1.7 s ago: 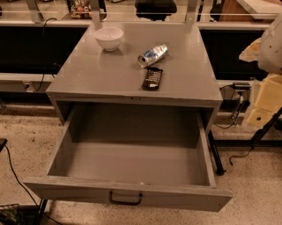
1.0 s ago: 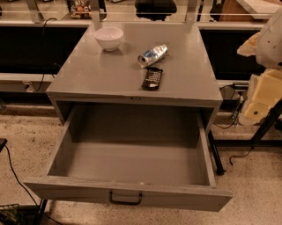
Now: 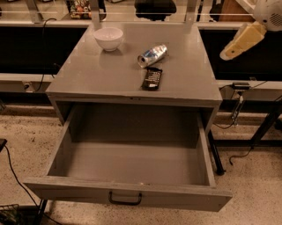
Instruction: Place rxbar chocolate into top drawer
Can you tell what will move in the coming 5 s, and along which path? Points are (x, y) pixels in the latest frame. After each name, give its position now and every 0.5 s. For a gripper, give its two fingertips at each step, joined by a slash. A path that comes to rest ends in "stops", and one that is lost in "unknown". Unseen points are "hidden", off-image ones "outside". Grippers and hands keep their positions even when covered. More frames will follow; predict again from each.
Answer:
robot gripper: (222, 56)/(245, 0) (215, 56)/(240, 1) (200, 65)/(221, 14) (180, 79)/(196, 33) (160, 93)/(171, 52) (153, 92)/(163, 56) (147, 91)/(154, 59) (142, 92)/(148, 61) (145, 93)/(149, 62) (145, 91)/(152, 62) (145, 89)/(152, 64)

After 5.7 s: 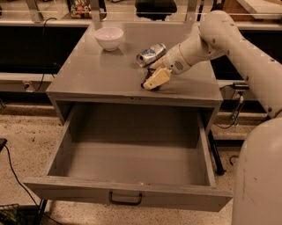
black rxbar chocolate bar: (152, 80) (153, 76) (152, 70) (151, 72) (152, 92) (153, 97) (155, 121) (155, 136) (156, 150) (155, 159) (153, 159)
robot gripper: (145, 86)/(150, 68) (146, 82)/(149, 64) (145, 76)/(147, 57) (144, 80)/(145, 58) (144, 101)/(145, 78) (144, 105)/(147, 83) (145, 130)/(151, 106) (146, 144)/(152, 120) (147, 158)/(152, 134) (149, 166)/(155, 140) (151, 162)/(160, 129)

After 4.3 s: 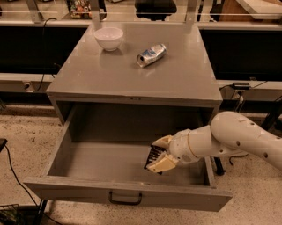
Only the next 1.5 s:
black rxbar chocolate bar: (156, 160) (154, 159) (151, 159) (149, 159)
robot gripper: (148, 167)/(153, 144) (150, 163)/(158, 133) (152, 160)/(164, 121) (153, 157)/(167, 114)

